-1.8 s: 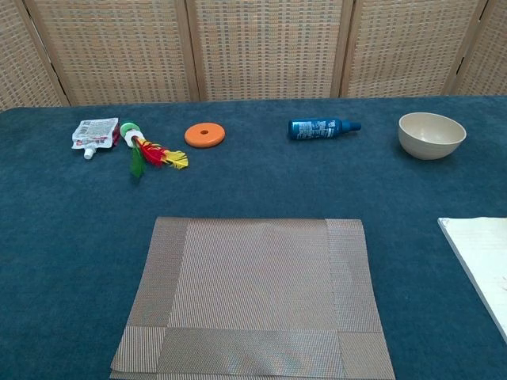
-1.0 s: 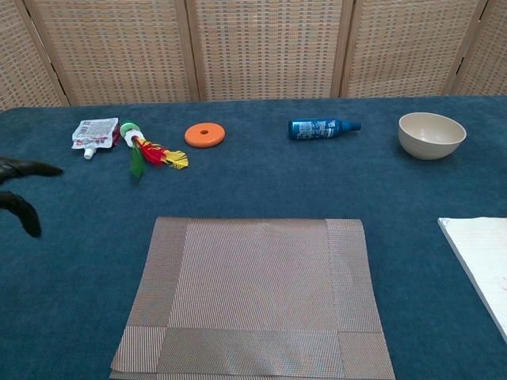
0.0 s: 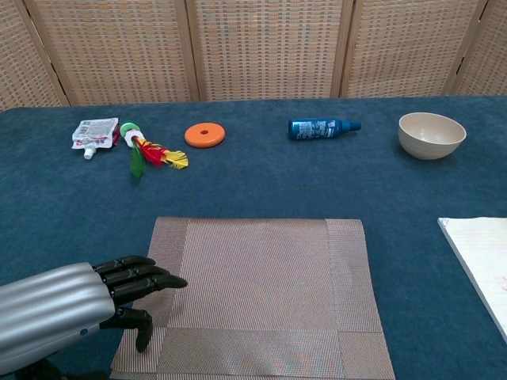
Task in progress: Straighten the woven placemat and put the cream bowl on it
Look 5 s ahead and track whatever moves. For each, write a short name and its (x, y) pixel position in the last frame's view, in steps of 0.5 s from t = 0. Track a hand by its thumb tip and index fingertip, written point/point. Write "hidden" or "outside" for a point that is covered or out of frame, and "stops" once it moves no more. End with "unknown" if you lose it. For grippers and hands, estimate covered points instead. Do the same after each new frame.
woven placemat: (255, 299) (257, 298) (257, 298) (258, 298) (258, 298) (256, 296) (249, 223) (242, 184) (242, 212) stops
left robot hand: (106, 377)/(140, 349) (110, 365)/(143, 338) (120, 363)/(151, 340) (127, 355)/(140, 351) (135, 344)/(141, 346) (161, 224)/(168, 222) (127, 122)/(132, 116) (94, 97)/(98, 89) (110, 116)/(109, 44) outside outside

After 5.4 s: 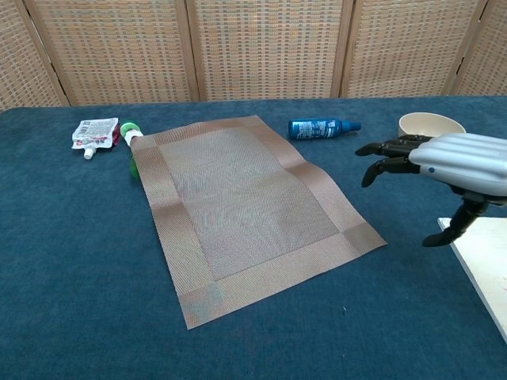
woven placemat: (242, 212) (242, 212) (242, 212) (239, 211) (231, 208) (234, 216) (271, 243) (325, 256) (335, 243) stops
right robot hand: (425, 243)/(364, 185) (399, 252)/(347, 203) (386, 256)/(334, 207) (373, 250)/(324, 203) (347, 226)/(322, 209) (353, 240)/(351, 237) (417, 261)/(411, 260) (485, 232)/(475, 233) (492, 176)/(455, 150) (505, 170)/(439, 108) outside

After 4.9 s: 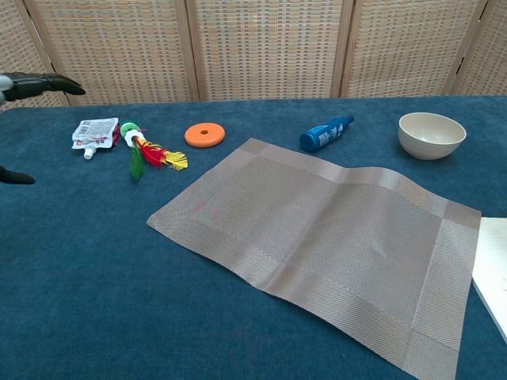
woven placemat: (333, 245) (333, 245) (333, 245) (334, 244) (336, 244) (337, 246) (326, 260) (293, 286) (284, 288) (267, 290) (256, 291)
left robot hand: (32, 180)/(83, 93) (128, 218)/(176, 166) (143, 232)/(192, 184) (163, 220)/(203, 188) (173, 207)/(210, 187) (186, 196)/(199, 195) (174, 226)/(185, 226) (127, 288)/(140, 291) (120, 301)/(135, 302) (90, 296)/(136, 261) (44, 210)/(113, 130)

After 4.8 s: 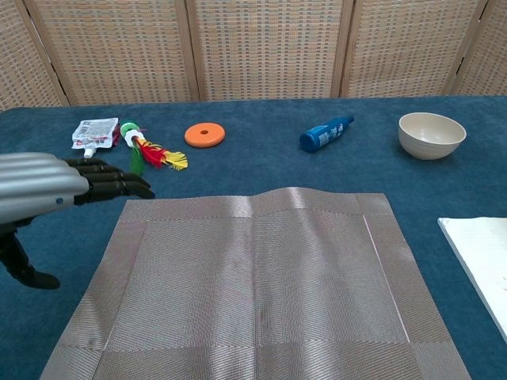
cream bowl: (431, 135) (431, 135) (431, 135) (431, 135) (434, 137) (425, 123) (362, 126) (279, 188) (253, 230) (261, 237) (261, 237)
left robot hand: (58, 284)/(153, 196) (23, 98)/(52, 33) outside outside outside outside outside outside outside outside outside
right robot hand: outside outside (505, 158)/(486, 112) (484, 174)/(462, 128) (457, 160)/(452, 142) (437, 138)/(437, 126) (388, 143)/(384, 130) (318, 205)/(311, 195) (291, 246)/(284, 238) (380, 211)/(305, 141) (504, 39)/(475, 0)

